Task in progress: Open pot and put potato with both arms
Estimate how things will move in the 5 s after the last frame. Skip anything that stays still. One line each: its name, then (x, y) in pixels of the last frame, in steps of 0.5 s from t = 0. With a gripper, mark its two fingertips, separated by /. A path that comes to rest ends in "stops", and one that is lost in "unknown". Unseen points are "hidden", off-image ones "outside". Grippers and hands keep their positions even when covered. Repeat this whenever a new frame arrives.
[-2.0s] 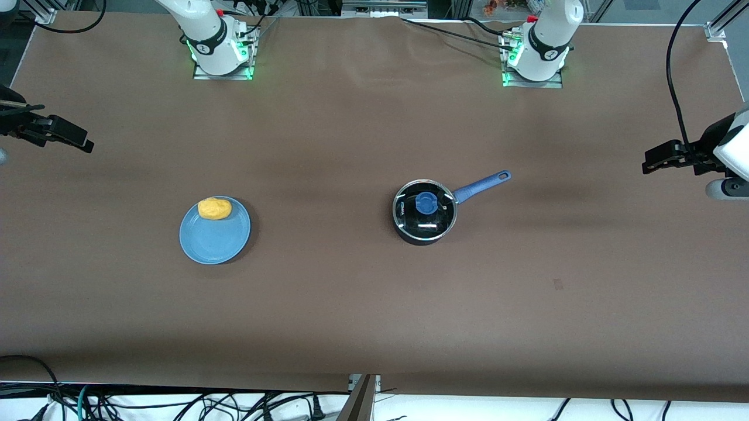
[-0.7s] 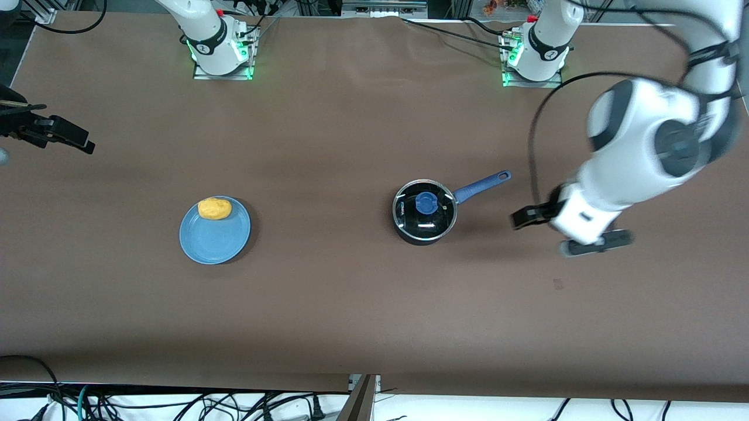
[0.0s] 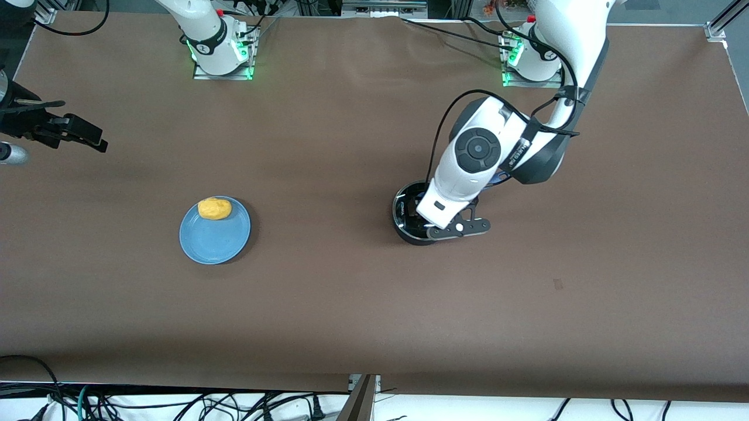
glass lid with blue knob: (424, 209) (424, 209) (424, 209) (424, 209) (424, 209) (428, 210) (507, 217) (588, 224) (625, 226) (621, 228) (617, 232)
robot's left gripper: (420, 214)/(454, 210) (412, 207)/(446, 208) (410, 204)/(444, 207) (412, 202)/(444, 206) (416, 203)/(438, 206) (420, 205)/(442, 207) (481, 216)/(506, 217) (606, 225)/(631, 228) (627, 224)/(650, 227) (622, 222)/(643, 224) (619, 222)/(644, 225)
robot's right gripper: (60, 144)/(104, 148) (70, 145)/(113, 147) (70, 145)/(113, 147) (69, 145)/(113, 148) (72, 148)/(116, 150) (73, 148)/(116, 151) (98, 159)/(138, 162) (127, 175)/(162, 185) (178, 200)/(202, 219) (200, 199)/(220, 219) (203, 198)/(223, 217)

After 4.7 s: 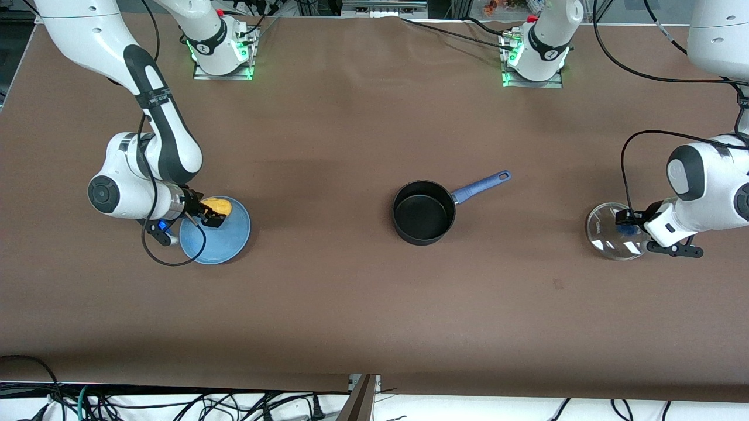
yellow potato: (214, 208) (218, 209) (223, 210) (249, 208) (306, 201) (383, 189) (430, 197) (431, 222) stops
robot's left gripper: (619, 221)/(643, 224) (625, 227)/(657, 231) (642, 200)/(682, 201) (652, 168)/(698, 167) stops
robot's right gripper: (201, 197)/(222, 217) (205, 200)/(223, 218) (213, 206)/(226, 220) (224, 206)/(236, 221) (304, 190)/(314, 209) (413, 167)/(419, 187) (412, 175)/(422, 203) (348, 185)/(366, 213) (252, 185)/(282, 205) (142, 150)/(178, 158) (122, 155)/(163, 158)

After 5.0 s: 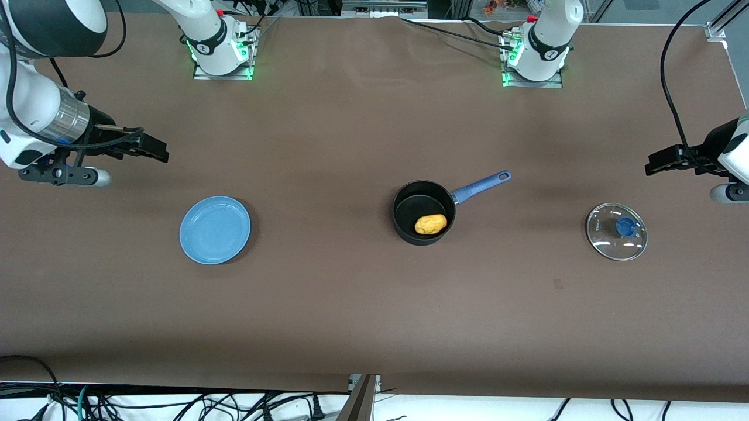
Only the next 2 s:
robot's right gripper: (123, 155)/(164, 158) (100, 152)/(143, 153) (73, 140)/(120, 143) (68, 144)/(116, 146) unknown

